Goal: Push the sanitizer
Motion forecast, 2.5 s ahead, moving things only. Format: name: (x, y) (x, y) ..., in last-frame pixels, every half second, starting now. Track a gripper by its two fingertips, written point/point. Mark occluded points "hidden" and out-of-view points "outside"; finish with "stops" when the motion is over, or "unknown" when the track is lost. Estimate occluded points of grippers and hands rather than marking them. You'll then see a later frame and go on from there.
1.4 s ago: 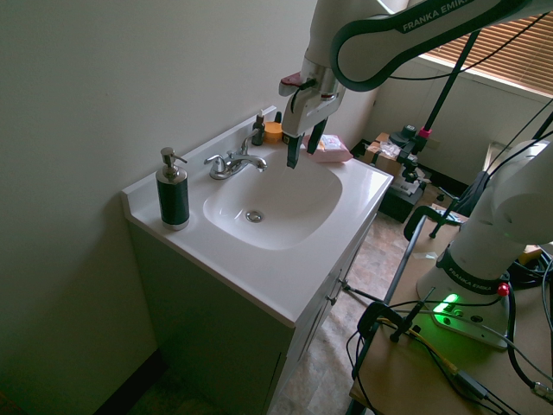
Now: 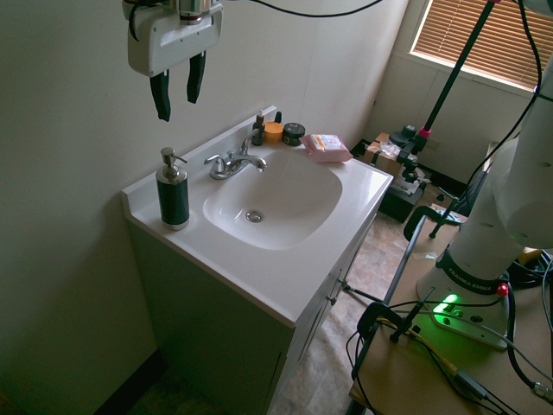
robot gripper: (166, 120)/(193, 103) (165, 129)/(181, 119) (165, 137)/(171, 134) (168, 148)/(173, 145) (171, 157)/(175, 154) (173, 162)/(177, 159)

